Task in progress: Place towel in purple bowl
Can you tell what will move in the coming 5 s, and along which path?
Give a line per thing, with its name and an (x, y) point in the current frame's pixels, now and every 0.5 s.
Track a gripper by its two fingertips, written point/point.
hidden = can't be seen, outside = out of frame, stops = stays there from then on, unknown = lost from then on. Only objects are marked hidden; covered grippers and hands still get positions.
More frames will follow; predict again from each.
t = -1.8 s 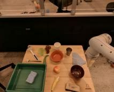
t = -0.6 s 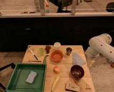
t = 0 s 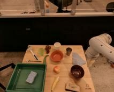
robot's right gripper: (89, 66)/(85, 53) (89, 66)/(85, 53) (88, 66)/(84, 53) (86, 66)/(79, 53) (82, 65)/(74, 54) (81, 63)/(73, 53) (80, 61)/(73, 53) (82, 61)/(75, 52) (83, 62)/(77, 53) (83, 63)/(76, 55) (83, 63)/(76, 55)

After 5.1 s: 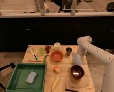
robot's right gripper: (83, 63)/(76, 55) (83, 64)/(77, 55) (82, 65)/(76, 56) (81, 64)/(77, 59) (79, 61)/(78, 60) (79, 60)/(79, 60) (80, 59)/(80, 59) (80, 59)/(79, 58) (79, 59)/(79, 58) (79, 59)/(79, 58) (79, 57)/(79, 56)

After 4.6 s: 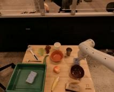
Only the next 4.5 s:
light blue towel: (77, 61) (77, 61) (77, 61) (77, 63) (77, 67) (77, 70) (77, 71) (76, 72) stops
robot's right gripper: (79, 59)/(79, 58) (79, 57)/(79, 56) (79, 57)/(79, 57) (80, 59)/(79, 59) (80, 63)/(80, 62) (79, 66)/(79, 66) (79, 68)/(78, 67) (78, 69)/(77, 68) (78, 69)/(77, 68) (81, 72)/(74, 66)

